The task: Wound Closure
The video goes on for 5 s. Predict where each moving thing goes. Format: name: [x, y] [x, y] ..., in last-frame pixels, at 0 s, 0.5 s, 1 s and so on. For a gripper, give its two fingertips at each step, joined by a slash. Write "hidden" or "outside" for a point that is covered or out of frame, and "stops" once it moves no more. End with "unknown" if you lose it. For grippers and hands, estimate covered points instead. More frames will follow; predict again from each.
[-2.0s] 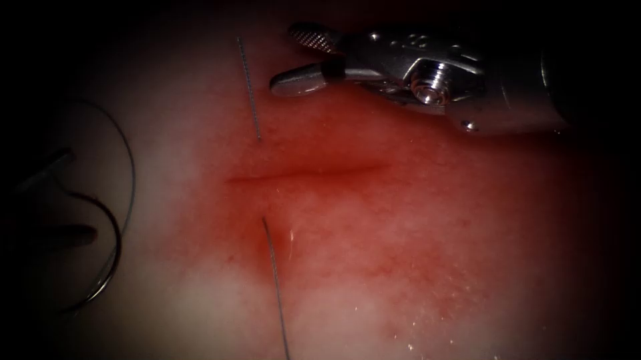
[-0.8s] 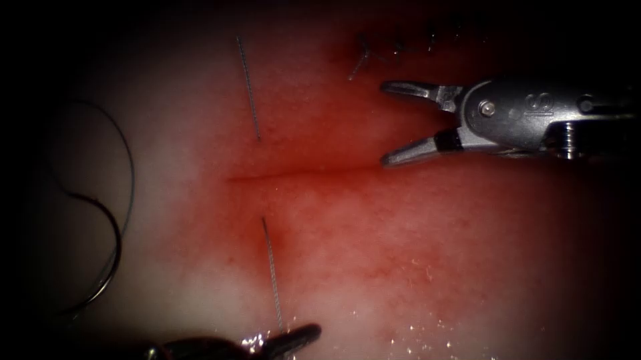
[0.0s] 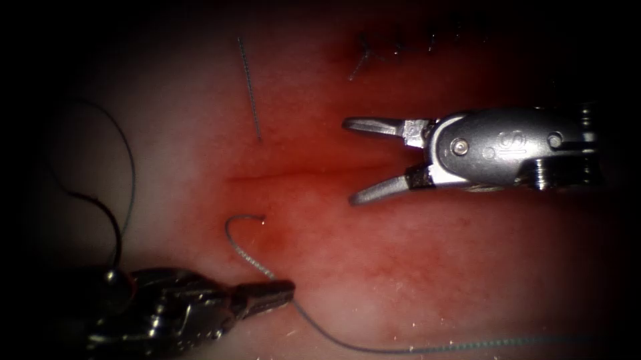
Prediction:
teal suture thread: [262, 266] [246, 275] [242, 274] [250, 268] [273, 232] [285, 200] [285, 201] [283, 203] [270, 215] [258, 228] [202, 215]
left gripper: [293, 286]/[292, 297] [247, 268]/[246, 279] [238, 261]/[237, 273] [242, 248]/[240, 278] [262, 206]/[254, 310] [345, 231]/[336, 336] [409, 208]/[408, 307] [448, 188]/[448, 269] [431, 218]/[432, 267] [414, 247]/[417, 265] [189, 267]/[193, 278]
right gripper: [344, 123]/[352, 201] [257, 180]/[277, 248] [211, 180]/[231, 248] [194, 205]/[195, 217] [205, 181]/[206, 192] [217, 135]/[218, 147] [214, 137]/[215, 149] [214, 138]/[215, 150] [219, 137]/[220, 149] [223, 136]/[224, 148] [247, 149]/[248, 161]

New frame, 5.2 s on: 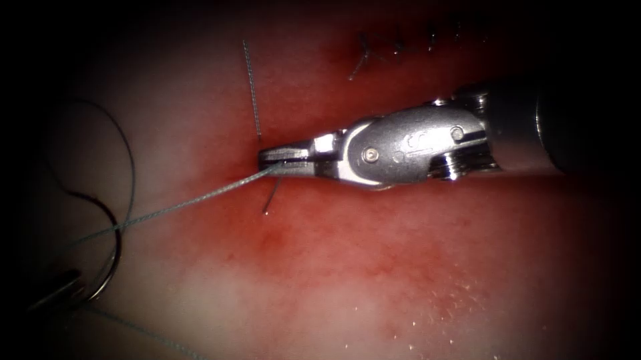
teal suture thread: [175, 208] [178, 199] [200, 190] [200, 185] [225, 185] [236, 188] [237, 194] [237, 191] [228, 182] [225, 175] [235, 174]
left gripper: [78, 274]/[82, 285] [72, 233]/[76, 243] [146, 216]/[149, 226] [154, 205]/[157, 216] [209, 177]/[211, 186] [249, 187]/[248, 196] [287, 205]/[284, 215] [277, 203]/[274, 213] [246, 185]/[243, 195] [234, 169]/[232, 179] [265, 158]/[262, 168]
right gripper: [258, 155]/[259, 167] [255, 147]/[260, 182] [263, 111]/[273, 184] [265, 104]/[265, 115] [203, 118]/[202, 128] [180, 103]/[179, 114] [148, 91]/[146, 102] [156, 85]/[154, 97] [147, 85]/[146, 97] [152, 82]/[152, 93] [137, 77]/[137, 87]

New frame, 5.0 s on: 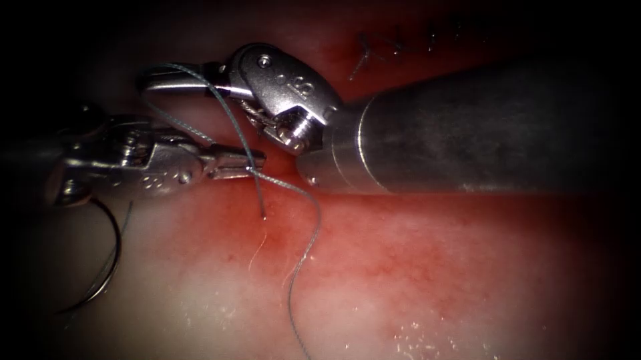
teal suture thread: [235, 174] [228, 166] [238, 170] [244, 179] [244, 193] [238, 197] [226, 196] [218, 197] stops
left gripper: [265, 158]/[262, 168] [225, 148]/[223, 158] [249, 155]/[246, 166] [259, 171]/[256, 183] [242, 196]/[240, 207] [216, 186]/[214, 196] [186, 139]/[182, 149] [173, 106]/[169, 117] [179, 98]/[175, 111] [172, 103]/[168, 116] [172, 120]/[169, 133]
right gripper: [137, 77]/[137, 87] [159, 78]/[159, 90] [145, 81]/[146, 92] [150, 66]/[149, 97] [177, 57]/[175, 120] [185, 103]/[192, 160] [183, 158]/[197, 201] [176, 198]/[188, 221] [162, 195]/[183, 229] [157, 172]/[190, 224] [164, 159]/[200, 214]

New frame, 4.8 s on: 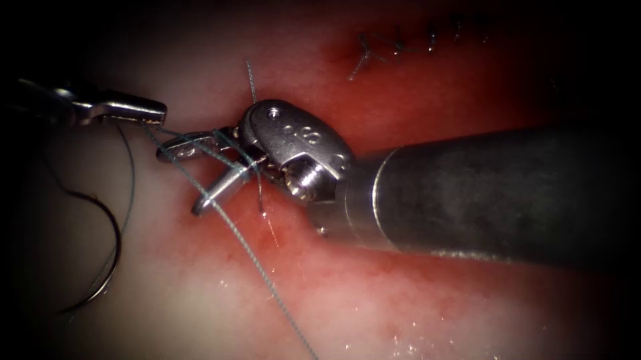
teal suture thread: [220, 198] [208, 196] [212, 191] [229, 189] [235, 200] [241, 205] [244, 206] [243, 196] [235, 175] [238, 160] [240, 158]
left gripper: [165, 109]/[162, 122] [183, 137]/[180, 149] [196, 143]/[193, 155] [226, 152]/[225, 163] [226, 186]/[229, 197] [227, 183]/[230, 195] [232, 184]/[235, 195] [220, 155]/[223, 166] [177, 75]/[179, 87] [170, 18]/[174, 30] outside
right gripper: [158, 155]/[194, 212] [173, 164]/[208, 217] [202, 143]/[229, 192] [212, 116]/[231, 160] [225, 102]/[220, 132] [256, 109]/[231, 156] [264, 111]/[244, 139] [252, 117]/[247, 124] [247, 138]/[242, 146] [239, 170]/[233, 178] [249, 201]/[241, 210]

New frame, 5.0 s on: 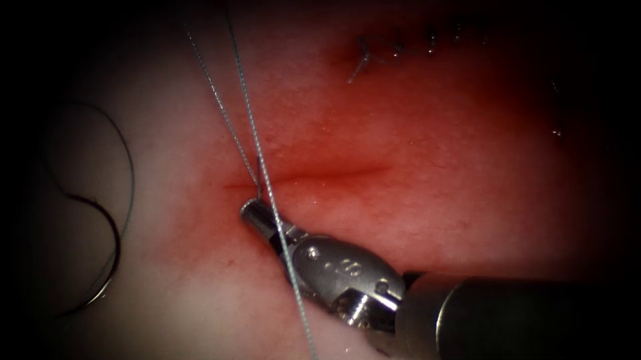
teal suture thread: [240, 158] [240, 163] [240, 167] [244, 177] [254, 196] [264, 214] [266, 217] [268, 218] [271, 230] [275, 212] [283, 179]
left gripper: outside outside outside outside outside [161, 186]/[160, 202] [160, 185]/[159, 201] [160, 193]/[159, 209] [170, 226]/[169, 239] [178, 183]/[177, 196] [189, 69]/[188, 83]
right gripper: [249, 201]/[241, 210] [254, 226]/[246, 235] [258, 252]/[250, 260] [259, 256]/[252, 265] [256, 230]/[252, 239] [252, 203]/[251, 214] [256, 198]/[265, 234] [259, 197]/[273, 253] [252, 199]/[256, 232] [264, 238]/[265, 248] [251, 294]/[252, 306]

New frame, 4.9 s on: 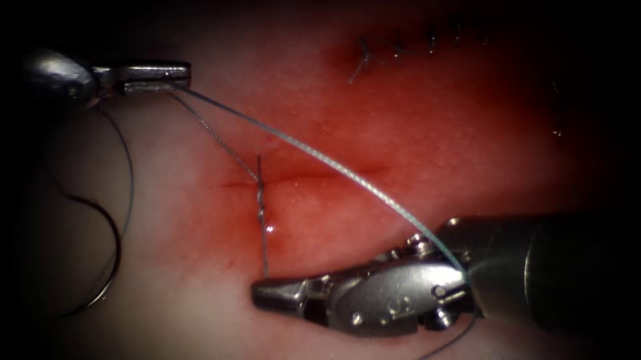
teal suture thread: [285, 180] [275, 173] [275, 173] [273, 193] [264, 224] [255, 255] [212, 226] [244, 230] [276, 233] [288, 228] [294, 221]
left gripper: [189, 69]/[188, 83] outside outside outside outside [185, 228]/[182, 244] [226, 264]/[223, 279] [216, 239]/[215, 253] [206, 214]/[206, 227] [220, 200]/[220, 213] [239, 189]/[239, 201]
right gripper: [252, 288]/[253, 300] [245, 317]/[245, 329] outside outside outside [207, 166]/[209, 223] [151, 185]/[153, 197] [165, 164]/[168, 176] [179, 143]/[182, 155] [205, 179]/[212, 191] [235, 229]/[246, 240]

